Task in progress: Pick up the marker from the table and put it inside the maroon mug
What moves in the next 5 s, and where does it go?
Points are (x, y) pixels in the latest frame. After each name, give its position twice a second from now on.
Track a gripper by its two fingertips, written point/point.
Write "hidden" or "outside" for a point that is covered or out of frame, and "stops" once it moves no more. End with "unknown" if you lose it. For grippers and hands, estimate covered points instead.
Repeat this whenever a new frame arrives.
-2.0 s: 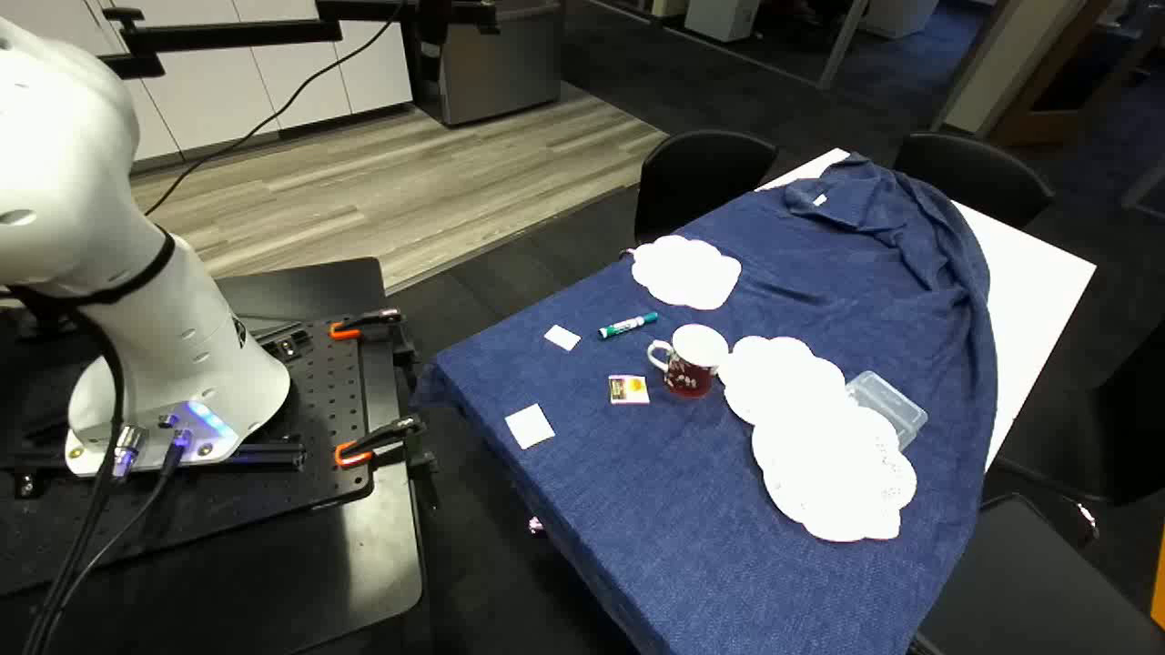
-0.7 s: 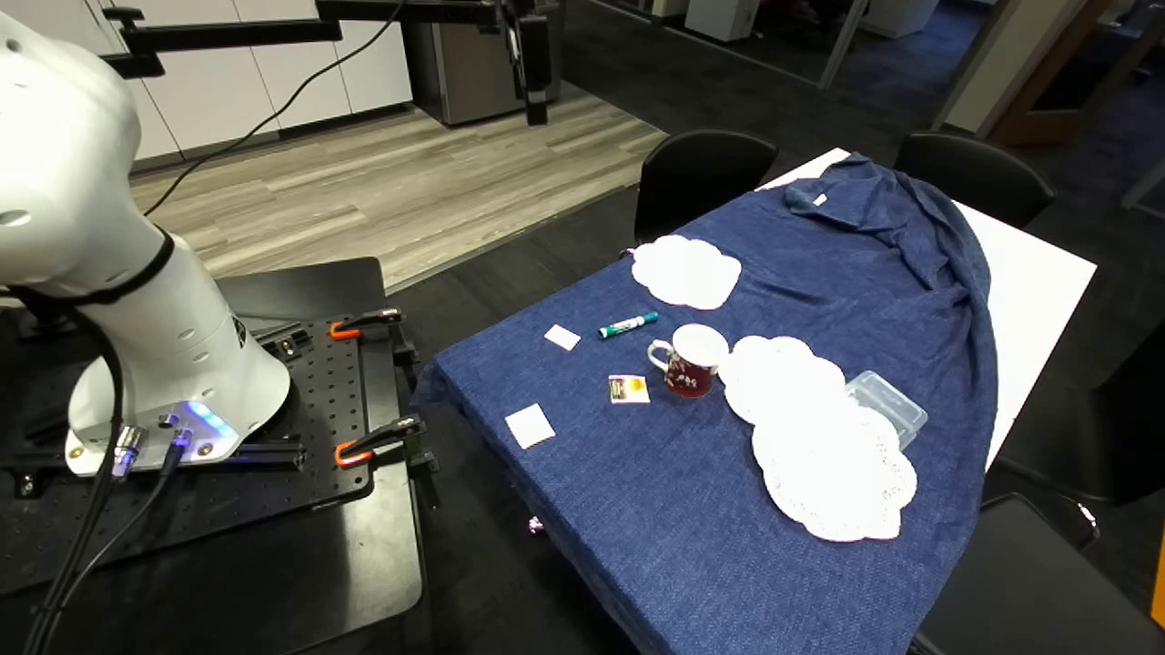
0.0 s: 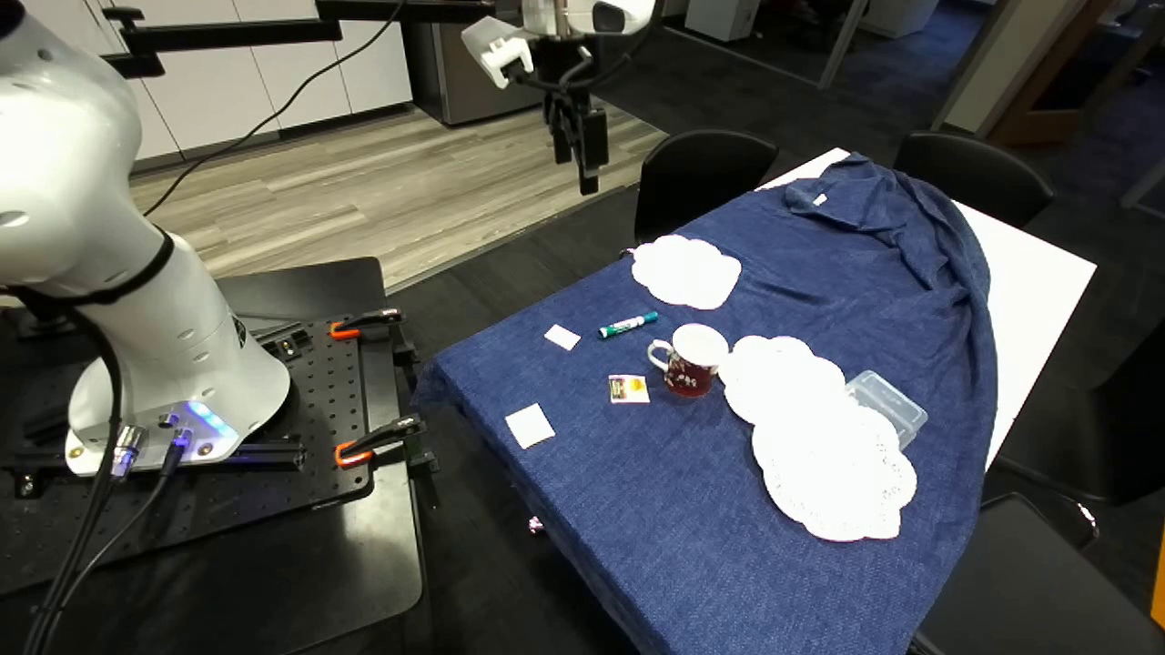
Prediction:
gripper: (591, 190)/(566, 162) (603, 222)/(576, 196) (609, 246)/(584, 219) (616, 266)/(593, 238) (617, 281)/(596, 253) (622, 287)/(600, 259) (628, 321)/(603, 293) (643, 329)/(615, 302) (646, 328)/(620, 301) (639, 327)/(628, 314) (634, 326)/(629, 320)

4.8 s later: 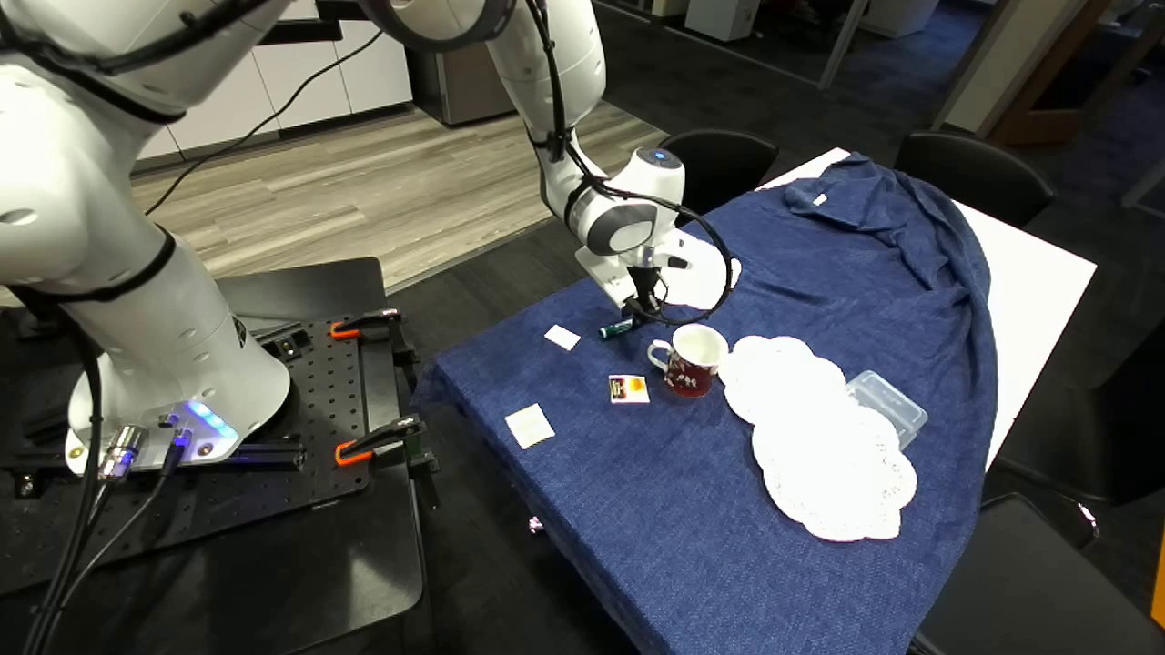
green and white marker: (628, 326) (626, 322) (630, 304) (635, 281) (637, 259) (636, 251) (635, 251) (664, 263) (700, 269) (712, 269) (721, 269)
gripper: (637, 328)/(628, 317) (633, 324)/(628, 318) (635, 309)/(630, 303) (643, 285)/(638, 279) (646, 263)/(641, 257) (639, 250)/(633, 244) (641, 254)/(636, 248) (672, 265)/(668, 261) (703, 270)/(702, 267) (739, 270)/(741, 267) (743, 268)/(747, 265)

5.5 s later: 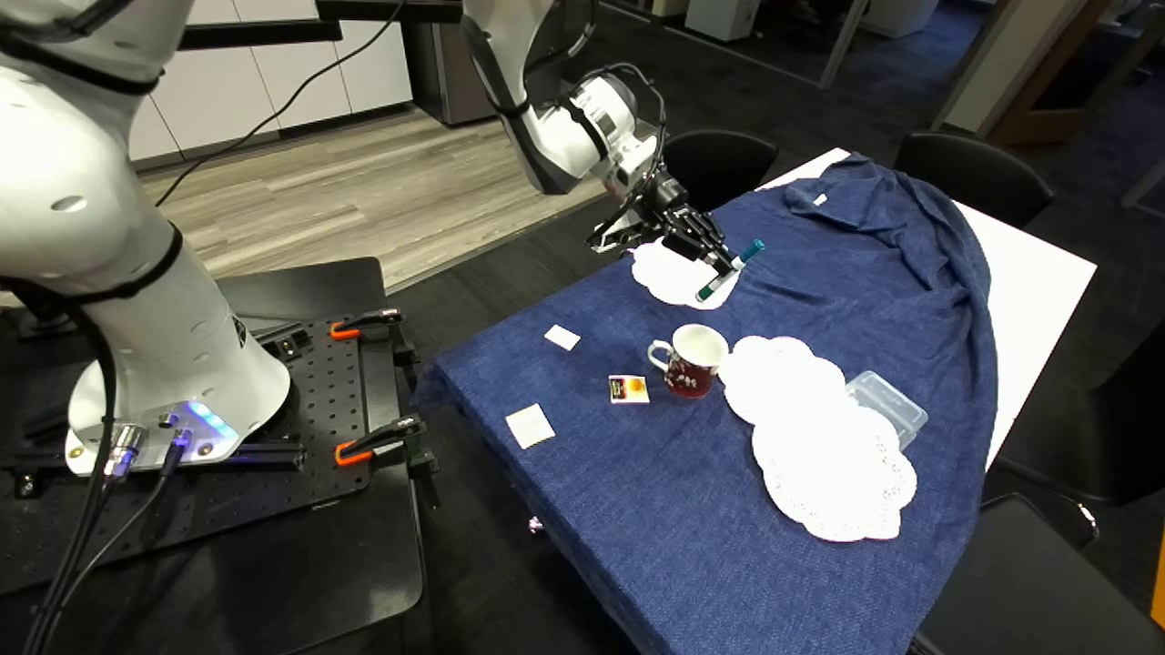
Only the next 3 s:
green and white marker: (730, 269) (726, 280) (723, 291) (725, 315) (730, 322) (716, 345) (704, 366)
gripper: (727, 273)/(732, 269) (718, 281)/(723, 278) (719, 294)/(724, 290) (721, 317)/(726, 313) (724, 325)/(730, 320) (716, 327)/(733, 311) (720, 295)/(741, 276)

